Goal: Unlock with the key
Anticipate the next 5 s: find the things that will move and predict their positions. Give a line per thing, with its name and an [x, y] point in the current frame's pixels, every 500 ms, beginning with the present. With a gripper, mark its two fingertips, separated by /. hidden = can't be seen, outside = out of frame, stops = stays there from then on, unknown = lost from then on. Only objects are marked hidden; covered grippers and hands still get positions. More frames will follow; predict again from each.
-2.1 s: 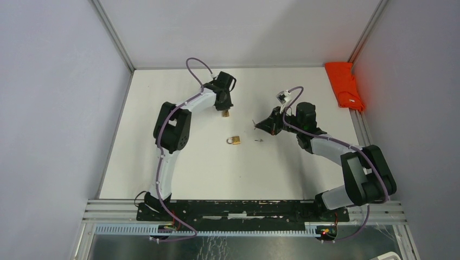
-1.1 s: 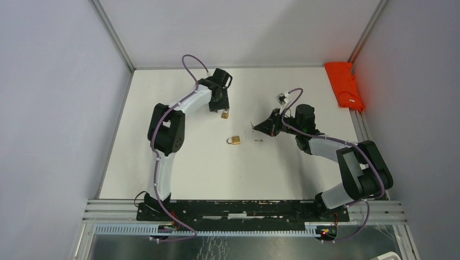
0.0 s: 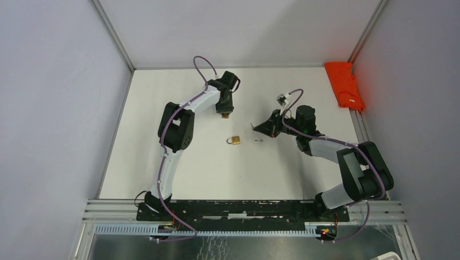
long-shackle brass padlock: [226, 112] [225, 107] [232, 102] [236, 108] stops
small silver key with ring: [252, 127] [249, 131] [242, 127] [240, 117] stops
robot's left gripper: [224, 114]/[228, 113] [223, 111]/[228, 110] [228, 97]/[233, 96] [235, 106]/[240, 105] stops
robot's right gripper: [255, 128]/[255, 128] [253, 130]/[253, 130] [243, 129]/[243, 129] [242, 117]/[242, 117] [241, 119]/[241, 119] [241, 118]/[241, 118] stops

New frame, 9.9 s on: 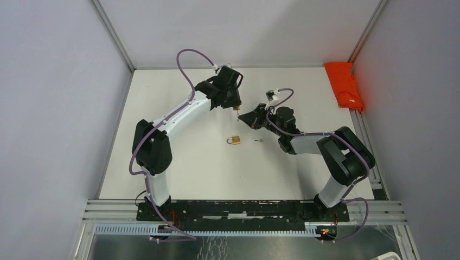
small silver key with ring: [238, 116] [238, 116] [237, 116] [237, 116] [237, 116] [238, 114] [238, 113] [237, 112] [236, 110] [236, 105] [236, 105]
robot's right gripper: [239, 117]/[239, 117] [239, 117]/[239, 117] [239, 116]/[239, 116] [238, 117]/[238, 117] [239, 117]/[239, 117] [241, 114]/[241, 114] [240, 113]/[240, 113] [239, 112]/[239, 112] [239, 110]/[239, 110] [238, 103]/[238, 103] [238, 102]/[242, 102]

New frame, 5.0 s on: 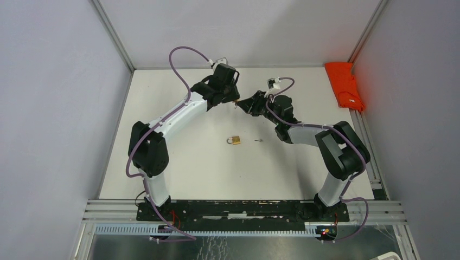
robot's right gripper: [238, 102]/[242, 102] [236, 103]/[238, 103] [235, 103]/[237, 104] [233, 105]/[236, 105] [236, 112]/[238, 112] [236, 107]/[238, 107] [235, 107]/[236, 107] [236, 108]/[236, 108] [235, 106]/[235, 106] [234, 106]/[234, 106] [240, 103]/[239, 106]

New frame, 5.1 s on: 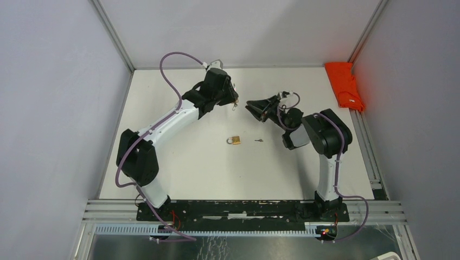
long-shackle brass padlock: [236, 98] [245, 101] [245, 114] [241, 114] [242, 106] [243, 110] [246, 112] [244, 113] [240, 121] [240, 117] [239, 116]
small silver key with ring: [234, 106] [245, 109] [246, 121] [242, 121] [242, 114] [242, 118] [243, 120] [240, 120] [232, 124] [231, 118] [231, 116]
robot's left gripper: [232, 97]/[236, 95] [243, 103]/[248, 101] [244, 113]/[248, 111] [239, 113]/[243, 112] [240, 105]/[245, 104] [240, 109]/[245, 109] [244, 111]/[249, 112] [242, 110]/[247, 110] [244, 105]/[244, 105] [234, 110]/[234, 110] [223, 103]/[223, 103]
robot's right gripper: [247, 102]/[246, 106] [271, 98]/[270, 101] [273, 97]/[273, 100] [266, 80]/[270, 81] [252, 102]/[252, 102] [249, 93]/[249, 93] [243, 97]/[243, 97] [246, 101]/[246, 101] [248, 109]/[248, 109] [250, 111]/[253, 110] [245, 116]/[248, 115]

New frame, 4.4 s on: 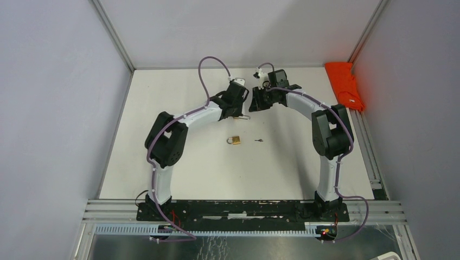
small silver key with ring: [231, 118] [231, 116] [231, 115] [234, 109] [235, 106] hidden hidden hidden hidden [234, 107] [232, 112]
robot's left gripper: [237, 111]/[237, 111] [223, 103]/[223, 103] [222, 102]/[222, 102] [220, 101]/[220, 101] [222, 104]/[222, 104] [213, 103]/[213, 103] [211, 102]/[211, 102] [211, 102]/[211, 102] [211, 102]/[211, 102] [213, 102]/[213, 102] [220, 108]/[220, 108]
robot's right gripper: [250, 110]/[252, 110] [244, 116]/[248, 115] [247, 115]/[250, 113] [248, 114]/[248, 114] [249, 107]/[249, 107] [242, 117]/[245, 114] [242, 117]/[244, 114] [244, 117]/[246, 114] [242, 118]/[245, 116] [242, 117]/[242, 117] [239, 121]/[239, 121]

